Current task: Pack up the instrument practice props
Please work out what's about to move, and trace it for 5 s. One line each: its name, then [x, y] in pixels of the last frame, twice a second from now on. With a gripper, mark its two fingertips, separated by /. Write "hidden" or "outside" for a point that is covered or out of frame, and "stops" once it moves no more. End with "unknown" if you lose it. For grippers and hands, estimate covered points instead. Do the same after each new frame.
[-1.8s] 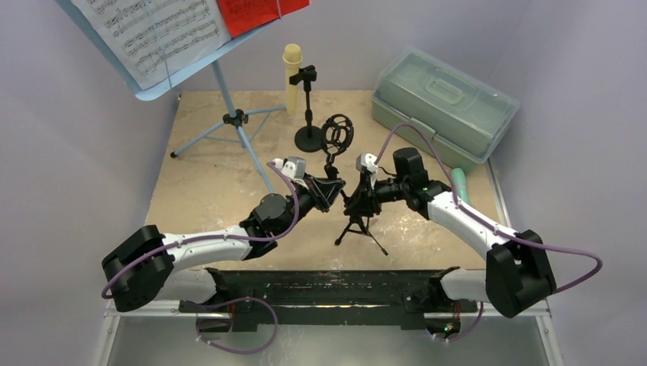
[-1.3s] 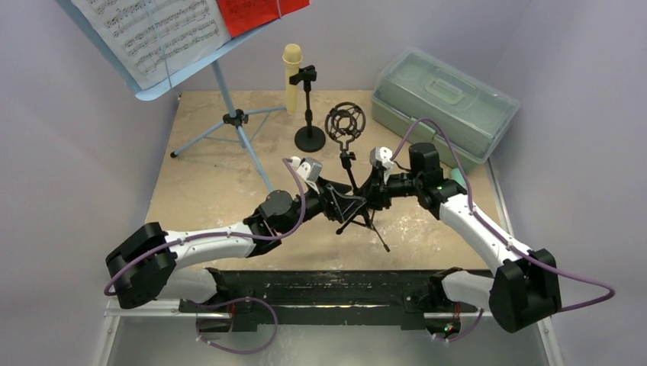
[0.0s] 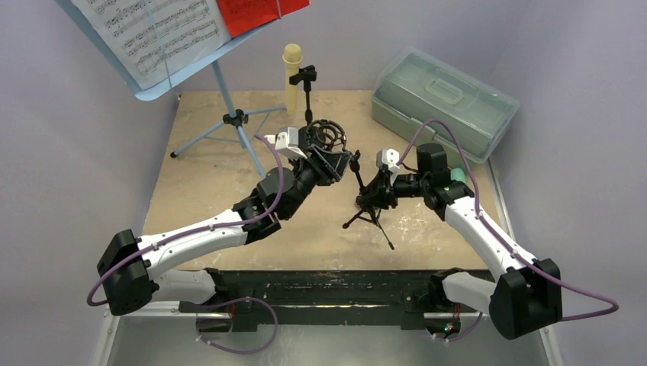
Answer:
black tripod mic stand with shock mount: [353, 179] [360, 174] [362, 167] [361, 157] [360, 147] [364, 138] [396, 135] [412, 139] [414, 148] [416, 157] [416, 154]
robot's left gripper: [340, 154]/[350, 153] [363, 150]/[365, 150] [370, 180]/[370, 180] [357, 192]/[365, 196] [351, 180]/[364, 195] [344, 174]/[358, 192] [333, 181]/[347, 198] [325, 185]/[340, 202] [320, 186]/[335, 203] [314, 188]/[331, 205] [310, 189]/[327, 204]
robot's right gripper: [358, 201]/[359, 195] [364, 193]/[366, 188] [369, 185]/[371, 180] [366, 189]/[367, 184] [365, 179]/[364, 173] [364, 159]/[365, 152] [390, 149]/[393, 145] [408, 151]/[412, 147] [414, 158]/[428, 146] [425, 161]/[444, 144] [424, 165]/[424, 164]

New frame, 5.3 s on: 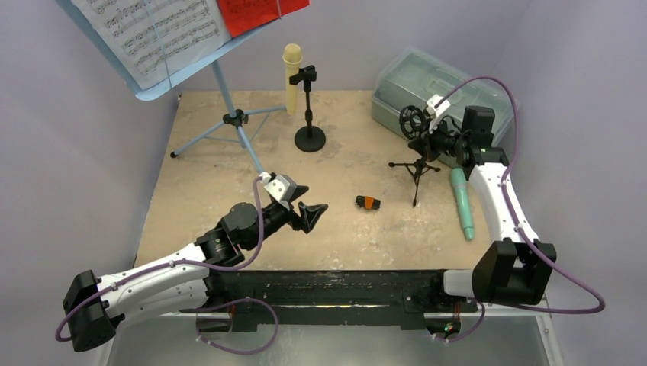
black round-base mic stand: [308, 114] [308, 114] [308, 114] [308, 114] [309, 116] [310, 125] [312, 134] [317, 152] [324, 177] [327, 185] [327, 186]
cream toy microphone: [292, 77] [292, 77] [292, 77] [292, 77] [292, 78] [290, 85] [288, 92] [294, 109] [306, 135] [311, 143] [312, 145]
robot's left gripper: [310, 189]/[327, 204] [306, 185]/[328, 202] [298, 161]/[324, 170] [295, 135]/[318, 141] [303, 122]/[319, 127] [309, 119]/[314, 120] [310, 132]/[314, 133] [330, 177]/[333, 179] [329, 190]/[331, 193] [318, 188]/[331, 197] [308, 192]/[323, 207]
robot's right gripper: [409, 144]/[409, 144] [393, 172]/[403, 153] [390, 187]/[400, 163] [391, 189]/[400, 163] [391, 191]/[400, 165] [391, 192]/[400, 165] [391, 193]/[400, 166] [391, 194]/[399, 167] [390, 195]/[398, 167] [389, 197]/[395, 169] [368, 190]/[368, 158]

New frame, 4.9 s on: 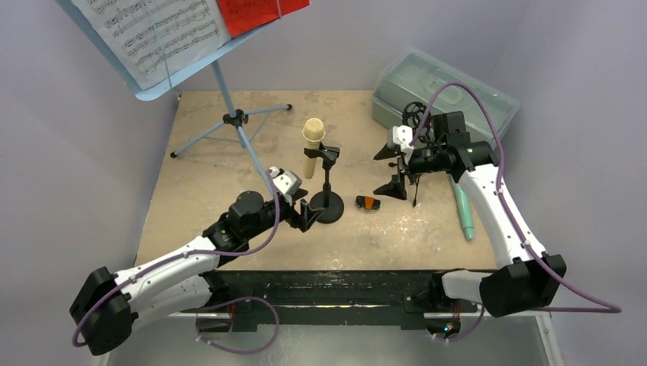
cream toy microphone: [312, 145] [312, 145] [312, 145] [311, 144] [313, 143] [307, 157] [301, 173] [297, 187] [313, 196] [328, 204] [341, 204]
robot's left gripper: [309, 194]/[324, 208] [285, 160]/[309, 179] [294, 133]/[321, 151] [308, 131]/[322, 141] [313, 132]/[323, 139] [293, 129]/[303, 136] [277, 149]/[287, 156] [296, 180]/[303, 188] [313, 193]/[318, 200] [322, 193]/[327, 199] [340, 196]/[345, 202]
robot's right gripper: [373, 192]/[374, 160] [332, 171]/[334, 138] [323, 172]/[327, 144] [323, 169]/[327, 146] [325, 160]/[326, 152] [324, 163]/[328, 147] [339, 172]/[344, 139] [368, 201]/[371, 168] [370, 221]/[370, 190] [366, 230]/[364, 201] [355, 231]/[352, 205]

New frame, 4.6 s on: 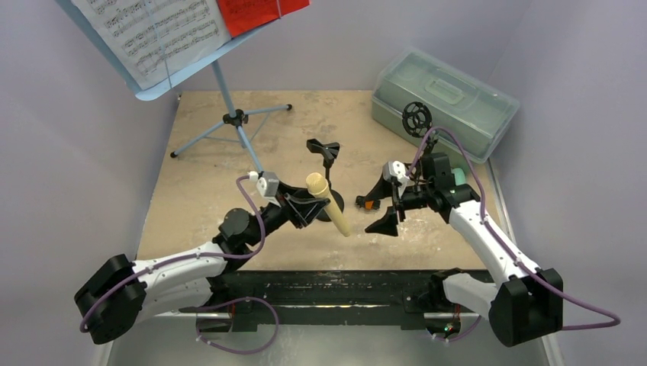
cream toy microphone: [329, 203] [344, 205] [360, 204] [384, 206] [417, 217] [444, 220] [462, 207] [461, 198] [454, 192] [449, 191] [447, 194]
robot's left gripper: [323, 193]/[328, 198] [343, 196]/[348, 202] [345, 195]/[352, 202] [305, 189]/[327, 207] [293, 197]/[318, 214] stops
robot's right gripper: [365, 229]/[363, 202] [353, 232]/[350, 206] [353, 222]/[352, 214] [385, 216]/[386, 206] [420, 228]/[423, 219] [449, 233]/[454, 225] [466, 221]/[473, 216] [453, 208]/[461, 206] [445, 202]/[453, 201] [443, 197]/[453, 197] [445, 193]/[457, 193]

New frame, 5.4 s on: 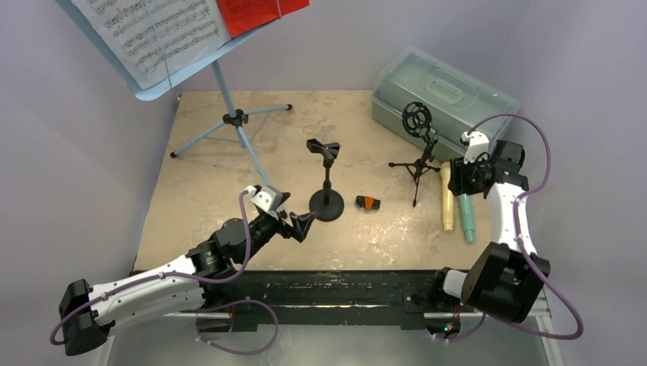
black round-base mic stand: [327, 184] [327, 184] [327, 184] [325, 184] [323, 184] [335, 188] [352, 194] stops
robot's left gripper: [291, 195]/[316, 211] [298, 188]/[322, 205] [313, 180]/[333, 195] [324, 179]/[334, 187] [325, 181]/[329, 185] [355, 199]/[357, 203] [361, 193]/[365, 196] [348, 188]/[359, 201] [335, 191]/[345, 212] [352, 199]/[357, 210] [354, 201]/[358, 211]
robot's right gripper: [450, 185]/[464, 182] [430, 192]/[444, 182] [403, 203]/[411, 180] [400, 210]/[406, 186] [396, 217]/[399, 191] [368, 219]/[362, 195] [356, 221]/[353, 207] [353, 220]/[352, 217] [356, 226]/[354, 222] stops

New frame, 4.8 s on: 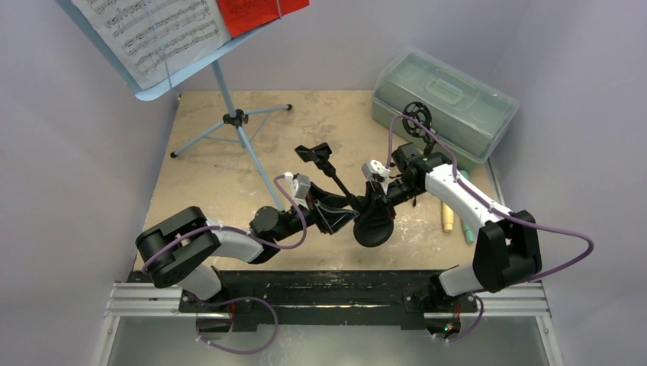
black round-base mic stand: [350, 199] [350, 198] [351, 189] [350, 179] [349, 180] [351, 187] [351, 191] [352, 194] stops
robot's left gripper: [353, 202]/[358, 212] [353, 196]/[357, 205] [353, 193]/[355, 196] [350, 177]/[354, 176] [334, 181]/[356, 183] [330, 180]/[346, 196] [332, 192]/[344, 212] [332, 188]/[343, 210] [335, 199]/[347, 218] [344, 197]/[354, 213] [349, 192]/[357, 206]
robot's right gripper: [356, 226]/[355, 222] [356, 225]/[354, 222] [353, 221]/[352, 218] [351, 206]/[351, 203] [352, 208]/[352, 205] [355, 217]/[354, 214] [356, 220]/[356, 217] stops

